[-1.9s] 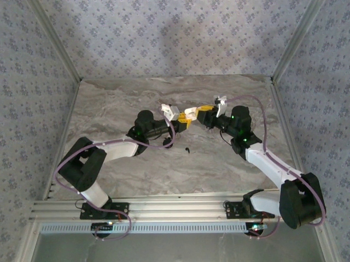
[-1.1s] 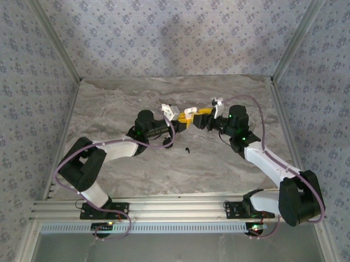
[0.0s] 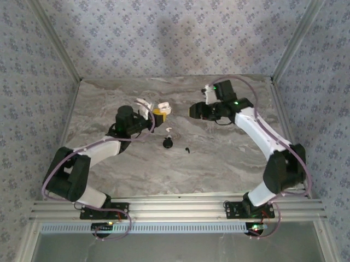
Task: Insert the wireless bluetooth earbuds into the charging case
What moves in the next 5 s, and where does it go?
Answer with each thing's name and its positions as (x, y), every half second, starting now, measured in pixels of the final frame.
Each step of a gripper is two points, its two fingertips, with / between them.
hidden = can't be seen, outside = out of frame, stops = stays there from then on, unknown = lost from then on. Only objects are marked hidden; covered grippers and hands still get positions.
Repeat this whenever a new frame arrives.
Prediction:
white charging case: (164, 108) (138, 110) (134, 111) (131, 112) (129, 112) (130, 112) (134, 113) (145, 115) (160, 119) (168, 121) (167, 121)
white earbud: (168, 129) (168, 129) (168, 129) (168, 129) (168, 129) (167, 129) (167, 129) hidden hidden hidden (213, 158)
white earbud: (163, 110) (137, 111) (133, 112) (130, 112) (128, 112) (129, 112) (133, 113) (143, 116) (158, 120) (166, 122) (166, 122)
robot's left gripper: (163, 112)/(165, 114) (138, 114)/(141, 114) (129, 114)/(132, 114) (128, 115)/(131, 115) (128, 115)/(131, 115) (129, 115)/(131, 115) (130, 116)/(132, 116) (143, 120)/(145, 120) (162, 125)/(165, 126) (167, 124)/(169, 126) (166, 125)/(168, 127)
robot's right gripper: (190, 114)/(197, 115) (168, 121)/(173, 116) (169, 128)/(168, 121) (170, 134)/(167, 127) (169, 132)/(167, 126) (169, 132)/(167, 126) (170, 134)/(169, 130) (189, 144)/(190, 140) (203, 144)/(206, 142) (208, 151)/(213, 151) (209, 157)/(215, 158)

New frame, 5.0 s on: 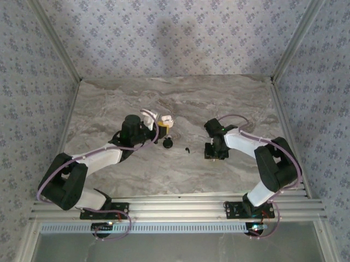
white charging case: (167, 121) (167, 122) (167, 123) (167, 124) (167, 124) (169, 123) (182, 126) (186, 126) stops
white earbud: (213, 158) (213, 158) (213, 158) (213, 158) (214, 158) (213, 156) hidden hidden (191, 123) (189, 124) (188, 125)
white earbud: (166, 122) (165, 123) (166, 124) (166, 125) (165, 125) (167, 124) (180, 127) (184, 127) (187, 127) (187, 127) hidden
robot's left gripper: (166, 125)/(168, 126) (165, 126)/(168, 127) (166, 127)/(168, 128) (165, 128)/(168, 129) (165, 128)/(167, 129) (167, 127)/(169, 128) (179, 129)/(181, 131) (186, 127)/(187, 130) stops
robot's right gripper: (209, 157)/(215, 158) (208, 149)/(218, 149) (209, 154)/(217, 154) (209, 156)/(216, 155) (211, 158)/(216, 157) (210, 155)/(215, 155) (200, 124)/(204, 123) (194, 119)/(196, 116) (189, 123)/(190, 119) (189, 126)/(189, 123) (187, 128)/(187, 124)

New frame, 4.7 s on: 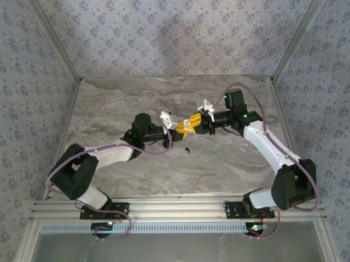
white charging case: (188, 125) (188, 125) (188, 124) (187, 122) (184, 120) (180, 120) (178, 120) (177, 120) (176, 120) (176, 120) (179, 124)
white earbud: (189, 124) (187, 126) (185, 127) (199, 146) (206, 144) stops
white earbud: (186, 127) hidden hidden hidden (182, 121) (178, 121) (176, 122) (175, 122) (175, 121) (175, 122) (177, 125)
robot's left gripper: (187, 128)/(188, 131) (187, 128)/(188, 131) (187, 128)/(188, 131) (186, 126)/(187, 129) (181, 121)/(183, 124) (177, 123)/(179, 126) (176, 125)/(178, 127) (174, 124)/(176, 126) (174, 124)/(176, 126) (174, 124)/(176, 126) (176, 128)/(178, 131)
robot's right gripper: (188, 127)/(188, 123) (186, 128)/(186, 124) (186, 130)/(186, 125) (187, 124)/(189, 116) (198, 123)/(204, 121) (207, 144)/(215, 146) (203, 140)/(211, 142) (204, 142)/(210, 144) stops

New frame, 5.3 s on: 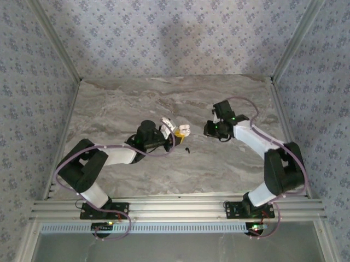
white charging case: (185, 130) (193, 120) (197, 114) (198, 112) (199, 110) (199, 110) (199, 111) (202, 116) stops
white earbud: (183, 132) (192, 122) (195, 117) (196, 116) hidden hidden (197, 115) (200, 118) (201, 120) hidden hidden
robot's left gripper: (182, 133)/(183, 136) (192, 124)/(194, 126) (195, 117)/(197, 120) (197, 117)/(198, 119) (197, 114)/(199, 117) (197, 114)/(199, 116) (197, 115)/(199, 117) (200, 120)/(201, 123) stops
robot's right gripper: (206, 132)/(210, 133) (210, 114)/(214, 114) (204, 108)/(208, 108) (198, 109)/(202, 109) (196, 110)/(199, 109) (195, 111)/(200, 110) (197, 107)/(206, 106) (206, 101)/(214, 100) (201, 110)/(206, 111) (204, 111)/(207, 111) (218, 110)/(222, 111)

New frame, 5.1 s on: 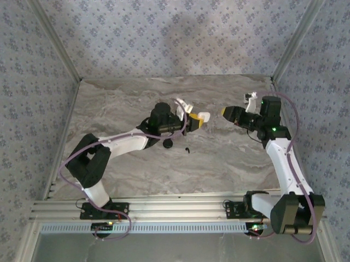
white charging case: (203, 117) (207, 121) (211, 129) (211, 129) (208, 132) (205, 133) stops
robot's left gripper: (201, 119)/(202, 121) (204, 123)/(206, 122) (209, 130)/(212, 128) (210, 131)/(212, 129) (208, 131)/(211, 129) (202, 134)/(207, 132) (196, 131)/(203, 129) (168, 135)/(179, 134) (157, 140)/(170, 140) (161, 142)/(172, 143) (164, 144)/(173, 145)
robot's right gripper: (222, 111)/(227, 114) (228, 124)/(233, 128) (228, 128)/(233, 133) (228, 128)/(232, 133) (228, 128)/(232, 133) (228, 127)/(233, 132) (228, 127)/(233, 132) (225, 128)/(230, 133) (218, 130)/(225, 135) (214, 129)/(220, 134) (214, 128)/(220, 132)

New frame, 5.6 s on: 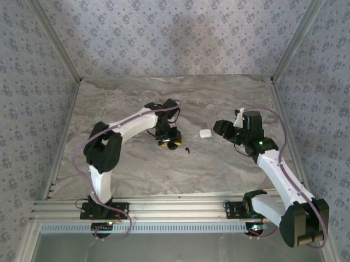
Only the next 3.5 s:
round black charging case: (172, 145) (177, 140) (181, 135) (184, 131) (185, 130) (185, 128) (186, 127) (191, 131)
robot's left gripper: (168, 145)/(178, 144) (177, 139)/(184, 134) (181, 134)/(187, 128) (183, 133)/(188, 127) (184, 131)/(189, 125) (184, 129)/(189, 122) (185, 130)/(191, 121) (178, 128)/(186, 121)
robot's right gripper: (214, 126)/(220, 130) (210, 122)/(220, 124) (192, 132)/(201, 128) (184, 132)/(191, 129) (184, 131)/(190, 129) (185, 129)/(190, 127) (187, 128)/(190, 126) (193, 132)/(196, 130)

